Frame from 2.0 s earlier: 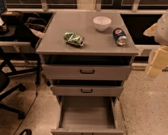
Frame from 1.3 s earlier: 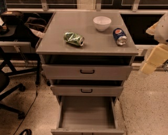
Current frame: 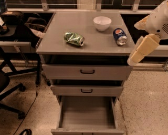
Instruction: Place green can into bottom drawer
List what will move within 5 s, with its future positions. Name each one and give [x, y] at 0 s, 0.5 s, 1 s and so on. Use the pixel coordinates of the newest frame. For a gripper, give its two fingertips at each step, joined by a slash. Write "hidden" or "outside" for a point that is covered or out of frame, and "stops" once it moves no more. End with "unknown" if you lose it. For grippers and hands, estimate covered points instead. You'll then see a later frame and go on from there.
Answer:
robot gripper: [130, 63]/[135, 26] [126, 63]/[135, 27] [118, 59]/[131, 28] [110, 54]/[125, 28] [105, 53]/[122, 28] [97, 52]/[116, 29] [91, 52]/[110, 31] [87, 52]/[104, 32] [85, 52]/[101, 32] [81, 49]/[96, 31] [77, 47]/[92, 31]

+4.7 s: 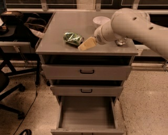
robot gripper: [79, 49]/[94, 31] [76, 47]/[91, 30] [73, 45]/[88, 30] [72, 44]/[85, 29] [69, 44]/[82, 28] [67, 45]/[80, 30] [65, 46]/[78, 31] [66, 47]/[77, 33] [68, 45]/[76, 35] [69, 44]/[75, 35] [69, 43]/[75, 35]

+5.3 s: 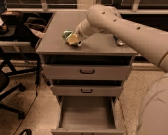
green can: [72, 38] [78, 37] [85, 43] [87, 51] [88, 55] [86, 58] [85, 60] [87, 71] [88, 84] [89, 88] [89, 92]
robot gripper: [69, 43]/[74, 35] [75, 42]/[80, 34] [81, 48]/[87, 39] [83, 56]/[90, 48] [85, 61]/[92, 52] [83, 64]/[90, 54] [82, 67]/[89, 56] [84, 78]/[91, 68] [85, 90]/[92, 80] [85, 94]/[92, 85] [85, 97]/[92, 89]

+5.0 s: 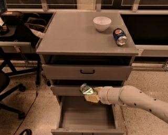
green can: [89, 92] [88, 96] [90, 101] [90, 103] [91, 106] [91, 106] [91, 109] [92, 111] [92, 113] [92, 114] [93, 115]
robot gripper: [85, 97]/[92, 89] [85, 101]/[91, 93] [86, 105]/[92, 97] [86, 108]/[93, 100] [87, 110]/[93, 103] [87, 111]/[93, 104] [88, 113]/[94, 106] [89, 115]/[95, 108] [89, 117]/[95, 110] [89, 118]/[95, 111] [90, 119]/[95, 112]

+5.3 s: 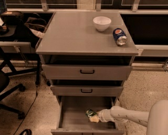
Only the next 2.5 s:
green can: [93, 115] [93, 117] [94, 118] stops
robot gripper: [90, 119]/[96, 113] [91, 120]/[96, 114] [92, 121]/[97, 115] stops

